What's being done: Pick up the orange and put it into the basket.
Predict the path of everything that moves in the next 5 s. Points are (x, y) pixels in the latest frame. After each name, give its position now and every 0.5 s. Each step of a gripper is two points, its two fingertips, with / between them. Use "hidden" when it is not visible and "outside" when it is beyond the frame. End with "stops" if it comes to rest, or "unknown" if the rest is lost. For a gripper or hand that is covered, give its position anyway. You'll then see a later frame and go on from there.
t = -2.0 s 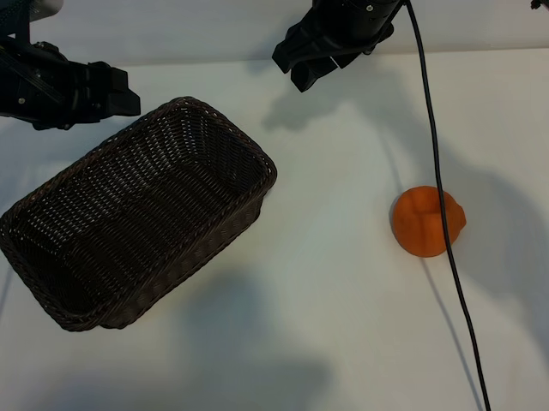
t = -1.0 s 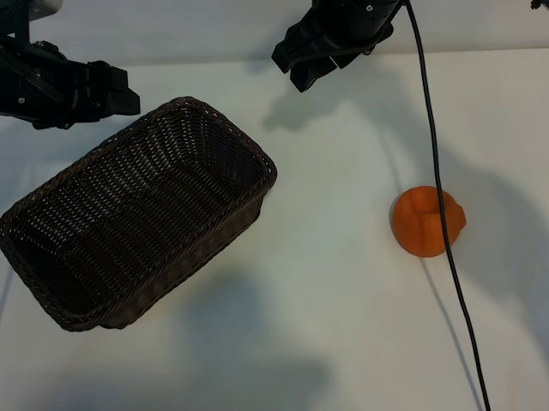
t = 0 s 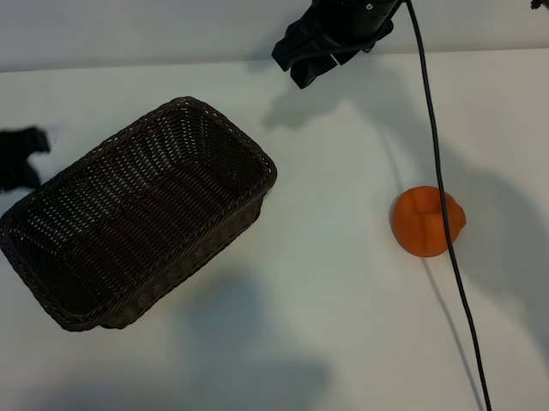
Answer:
dark brown wicker basket: (137, 214) (137, 214) (137, 214) (146, 212) (160, 211) (186, 203) (212, 187) (231, 177) (238, 175) (244, 171) (245, 172)
robot's left gripper: outside/(31, 183) outside/(44, 276) (11, 293)/(53, 267) (55, 273)/(66, 265) (59, 265)/(69, 258) (102, 249)/(112, 245) (116, 224)/(125, 221) (135, 174)/(144, 171) (145, 182)/(153, 180) (147, 183)/(163, 177) (129, 172)/(164, 161)

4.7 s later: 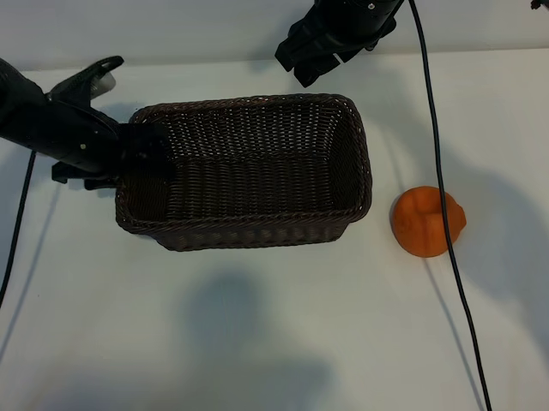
orange: (427, 221) (427, 221) (427, 221) (427, 221) (427, 221) (427, 221) (427, 221) (427, 221) (428, 224) (426, 212) (419, 174)
robot's left gripper: (139, 181)/(173, 169) (111, 156)/(147, 148) (95, 130)/(133, 121) (95, 129)/(133, 121) (94, 125)/(132, 117) stops
robot's right gripper: (303, 77)/(337, 57) (303, 77)/(337, 57) (305, 74)/(340, 55) (372, 50)/(410, 36) (414, 69)/(449, 58) (456, 156)/(492, 140) (439, 188)/(476, 175) (431, 213)/(468, 202) (405, 232)/(439, 224) (418, 230)/(421, 229) (422, 181)/(426, 180)

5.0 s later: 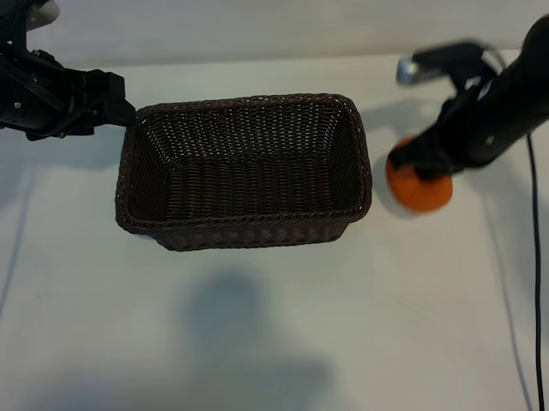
orange: (419, 174) (424, 143) (341, 124) (294, 138) (277, 168) (271, 182) (264, 189) stops
robot's left gripper: (93, 124)/(131, 116) (94, 125)/(131, 117) (94, 126)/(132, 118) (94, 128)/(132, 120) (95, 128)/(132, 120) (95, 128)/(132, 120) (95, 128)/(133, 120) (95, 129)/(133, 120) (95, 129)/(133, 121) (106, 122)/(142, 113) (108, 121)/(144, 112)
robot's right gripper: (422, 181)/(426, 180) (427, 140)/(430, 139) (350, 120)/(354, 119) (285, 143)/(288, 142) (275, 172)/(277, 170) (271, 178)/(274, 177) (254, 189)/(289, 167) (256, 160)/(291, 140) (290, 128)/(327, 107) (303, 96)/(342, 77) (304, 100)/(343, 81)

